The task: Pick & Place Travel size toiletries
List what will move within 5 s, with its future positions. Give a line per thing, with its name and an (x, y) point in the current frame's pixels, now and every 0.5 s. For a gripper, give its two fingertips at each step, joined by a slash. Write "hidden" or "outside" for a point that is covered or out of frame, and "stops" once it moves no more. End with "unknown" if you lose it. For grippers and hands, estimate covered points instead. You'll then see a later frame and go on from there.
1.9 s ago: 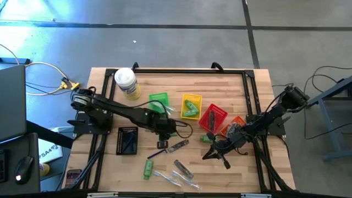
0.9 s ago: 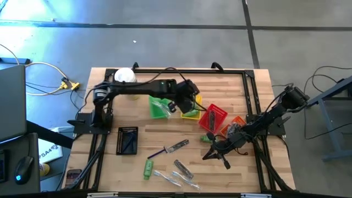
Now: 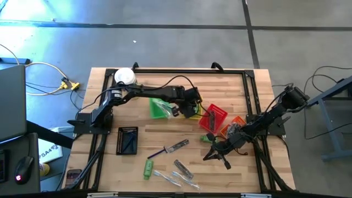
robot's left gripper: (195, 108)/(191, 110) (196, 105)/(190, 109) (182, 100)/(176, 105) (139, 116)/(138, 118) (145, 133)/(145, 134) (150, 146)/(150, 146) (152, 142)/(152, 142) (154, 139)/(154, 139) stops
robot's right gripper: (204, 161)/(204, 161) (204, 161)/(204, 161) (204, 161)/(204, 161) (203, 160)/(203, 159) (202, 159)/(202, 158) (202, 157)/(202, 157) (201, 156)/(201, 156) (198, 174)/(198, 174) (195, 191)/(195, 185) (194, 189)/(194, 180) (194, 182)/(195, 175)

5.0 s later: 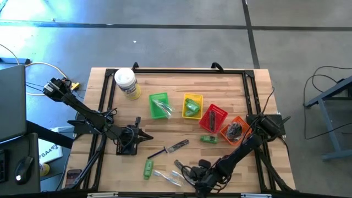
plastic-wrapped toothbrush: (186, 180) (185, 177) (184, 167) (172, 130) (166, 112) (165, 106) (164, 106) (163, 107) (162, 108) (161, 110) (161, 111)
robot's left gripper: (154, 139)/(154, 139) (154, 139)/(154, 139) (154, 139)/(154, 139) (149, 149)/(149, 149) stops
robot's right gripper: (194, 182)/(195, 175) (195, 178)/(195, 177) (193, 171)/(193, 170) (179, 133)/(180, 132) (179, 110)/(179, 109) (176, 107)/(177, 106) (171, 110)/(172, 110) (167, 112)/(169, 110) (163, 117)/(167, 113) (162, 118)/(165, 114) (170, 102)/(172, 94)

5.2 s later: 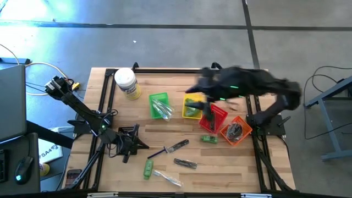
robot's left gripper: (149, 149)/(149, 149) (149, 149)/(149, 149) (149, 149)/(149, 149) (149, 149)/(149, 149) (151, 143)/(151, 143) (155, 138)/(155, 138) (162, 147)/(163, 151) (160, 147)/(161, 155) (160, 148)/(161, 152) (161, 149)/(161, 150) (145, 139)/(145, 139)
robot's right gripper: (185, 103)/(186, 92) (217, 108)/(218, 101) (223, 126)/(223, 126) (220, 133)/(220, 133) stops

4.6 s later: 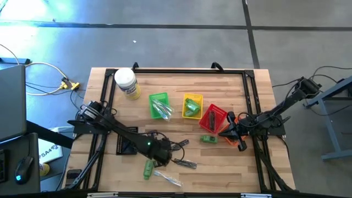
robot's left gripper: (161, 148)/(161, 148) (144, 140)/(144, 141) (132, 129)/(132, 129) (128, 140)/(128, 140) (128, 139)/(128, 139) (129, 139)/(132, 142) (135, 141)/(137, 147) (159, 149)/(159, 150) (170, 160)/(170, 160) (180, 163)/(180, 163) (183, 160)/(183, 161)
robot's right gripper: (219, 135)/(219, 135) (219, 136)/(219, 135) (220, 137)/(220, 137) (220, 137)/(220, 136) (220, 137)/(220, 136) (220, 137)/(220, 136) (219, 137)/(219, 137) (203, 144)/(203, 143) (195, 164)/(195, 164) (195, 167)/(195, 167) (196, 172)/(195, 163)

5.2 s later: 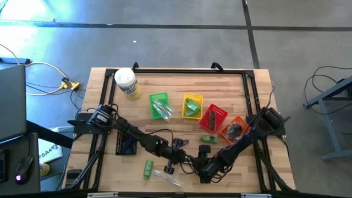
robot's left gripper: (183, 160)/(183, 160) (182, 164)/(182, 164) (181, 165)/(181, 166) (183, 166)/(183, 166) (183, 166)/(183, 166) (182, 165)/(182, 165) (180, 167)/(180, 167) (181, 166)/(181, 166) (181, 166)/(181, 166) (181, 159)/(179, 163) (174, 162)/(170, 168)
robot's right gripper: (195, 169)/(195, 160) (196, 163)/(196, 155) (196, 158)/(196, 158) (197, 159)/(197, 159) (197, 161)/(197, 161) (198, 166)/(196, 157) (198, 165)/(195, 155) (196, 163)/(194, 159) stops

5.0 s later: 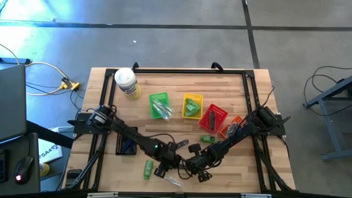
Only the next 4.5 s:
robot's left gripper: (174, 162)/(170, 168) (173, 164)/(171, 168) (174, 170)/(174, 170) (173, 169)/(173, 169) (172, 166)/(172, 166) (172, 166)/(172, 166) (174, 167)/(174, 167) stops
robot's right gripper: (194, 162)/(194, 162) (193, 162)/(193, 162) (193, 162)/(193, 162) (193, 162)/(193, 162) (195, 163)/(193, 157) (197, 165)/(194, 154) (200, 165)/(197, 156) (200, 164)/(199, 163) (199, 161)/(199, 161) (199, 160)/(199, 160)

